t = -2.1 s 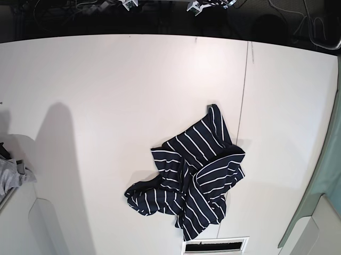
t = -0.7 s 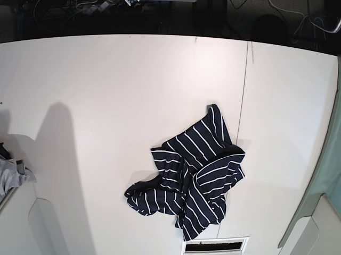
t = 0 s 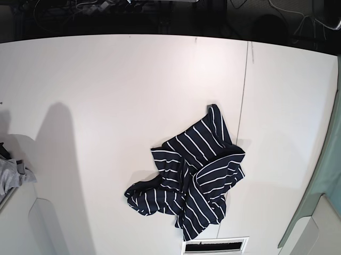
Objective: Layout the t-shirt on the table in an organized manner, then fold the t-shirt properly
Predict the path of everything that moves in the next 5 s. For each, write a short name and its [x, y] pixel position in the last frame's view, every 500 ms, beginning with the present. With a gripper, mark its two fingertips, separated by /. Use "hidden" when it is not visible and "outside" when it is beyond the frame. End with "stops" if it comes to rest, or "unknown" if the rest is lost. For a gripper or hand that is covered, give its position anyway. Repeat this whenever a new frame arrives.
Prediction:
navy striped t-shirt: [192, 177] [192, 177] [192, 177] [192, 177] [192, 177] [192, 177] [193, 178] [197, 178] [182, 163] [161, 145] [161, 144]
robot's left gripper: outside outside [261, 31]/[261, 31] [294, 83]/[286, 79] [279, 148]/[265, 141] [233, 170]/[219, 166] [220, 167]/[219, 167] [240, 181]/[239, 181] [275, 190]/[274, 190] [283, 186]/[282, 185] [269, 156]/[262, 154]
robot's right gripper: outside outside outside [143, 81]/[136, 87] [165, 154]/[146, 160] [173, 168]/[156, 173] [175, 161]/[163, 165] [168, 170]/[166, 171] [109, 177]/[107, 177] [40, 165]/[37, 164] [67, 153]/[47, 148]

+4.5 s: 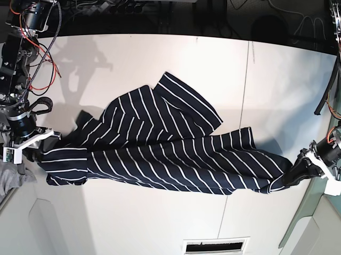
navy striped t-shirt: [161, 145] [161, 144] [161, 143] [161, 142] [161, 142] [161, 142] [161, 142] [161, 142] [175, 145] [228, 153] [197, 142]
robot's left gripper: [283, 186]/[282, 185] [269, 156]/[262, 154] [284, 170]/[277, 170] [278, 131]/[271, 130] [270, 116]/[257, 116] [267, 128]/[255, 129] [254, 127]/[254, 127] [253, 125]/[253, 125] [262, 143]/[261, 143] [323, 218]/[322, 217] [316, 208]/[316, 208]
robot's right gripper: [40, 165]/[37, 164] [67, 153]/[47, 148] [81, 120]/[63, 114] [89, 123]/[70, 117] [89, 123]/[70, 117] [96, 117]/[77, 111] [140, 109]/[120, 107] [138, 107]/[125, 105] [144, 126]/[144, 126] [78, 168]/[78, 168] [64, 178]/[64, 178]

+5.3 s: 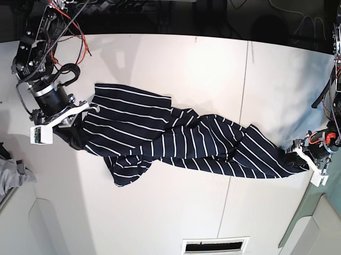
navy striped t-shirt: [174, 139] [175, 134] [174, 131] [173, 126] [173, 126] [178, 129] [157, 137] [141, 144] stops
robot's left gripper: [290, 167]/[282, 167] [303, 192]/[296, 193] [292, 173]/[286, 174] [276, 171]/[271, 171] [189, 112]/[181, 103] [159, 81]/[151, 72] [166, 72]/[158, 65] [168, 71]/[160, 64] [221, 136]/[211, 131] [229, 162]/[217, 156] [214, 156]/[202, 147]
robot's right gripper: [84, 152]/[83, 152] [91, 81]/[91, 81] [132, 55]/[131, 55] [154, 89]/[135, 97] [127, 149]/[110, 150] [136, 151]/[134, 151] [115, 190]/[114, 190] [84, 195]/[62, 191] [114, 141]/[95, 139] [167, 108]/[146, 110] [169, 98]/[148, 99]

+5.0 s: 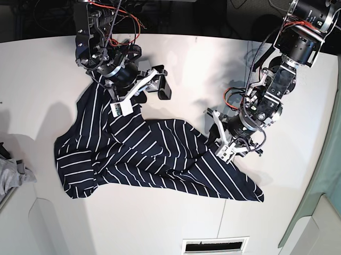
navy striped t-shirt: [140, 145] [140, 145] [140, 145] [151, 156] [158, 157] [158, 145] [157, 145] [155, 145] [155, 145] [137, 141] [124, 134]
robot's left gripper: [214, 156]/[202, 147] [221, 156]/[210, 147] [214, 160]/[213, 159] [255, 208]/[253, 207] outside/[263, 254] [258, 227]/[241, 224] [297, 187]/[282, 184] [274, 169]/[258, 166] [253, 166]/[253, 166] [284, 207]/[284, 207] [244, 162]/[233, 155]
robot's right gripper: [169, 98]/[148, 99] [169, 97]/[148, 99] [168, 97]/[149, 99] [137, 76]/[137, 76] [73, 76]/[72, 76] [78, 75]/[78, 75] [65, 82]/[55, 80] [36, 88]/[23, 81] [64, 88]/[62, 87] [22, 108]/[21, 108] [21, 111]/[4, 105]

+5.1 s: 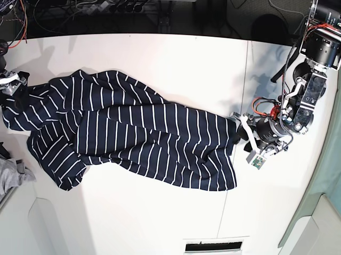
navy striped t-shirt: [123, 133] [121, 133] [122, 133] [122, 133] [120, 132] [110, 126] [106, 126] [102, 126] [102, 126] [99, 131] [109, 131]
robot's left gripper: [240, 152]/[227, 144] [224, 134]/[212, 128] [236, 142]/[226, 140] [229, 129]/[217, 127] [221, 142]/[220, 141] [193, 202]/[191, 201] [117, 162]/[105, 153] [184, 201]/[172, 192] [183, 155]/[170, 153] [183, 183]/[182, 182] [102, 131]/[101, 129]
robot's right gripper: [22, 111]/[5, 104] [25, 106]/[9, 99] [26, 106]/[9, 99] [26, 106]/[10, 99] [37, 105]/[22, 101] [34, 102]/[25, 100] [40, 95]/[31, 92] [41, 98]/[32, 95] [48, 98]/[38, 96] [54, 99]/[44, 97] [53, 99]/[43, 97]

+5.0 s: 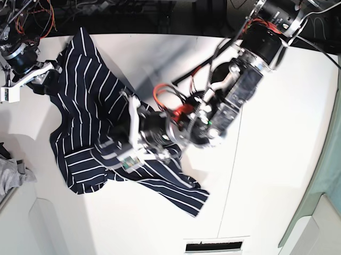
navy striped t-shirt: [109, 131] [106, 126] [106, 124] [107, 123] [111, 123] [130, 123] [149, 123] [153, 123] stops
robot's left gripper: [102, 131]/[101, 129] [111, 138]/[102, 124] [164, 165]/[151, 156] [146, 141]/[133, 132] [130, 133]/[130, 132] [166, 150]/[165, 150] [218, 162]/[218, 162] [237, 147]/[223, 139] [148, 97]/[135, 82] [136, 99]/[121, 84] [143, 98]/[128, 84]
robot's right gripper: [53, 99]/[43, 97] [52, 98]/[42, 96] [60, 98]/[46, 95] [88, 112]/[71, 108] [96, 111]/[77, 107] [102, 105]/[85, 102] [98, 102]/[80, 100] [97, 102]/[79, 100] [95, 102]/[77, 100] stops

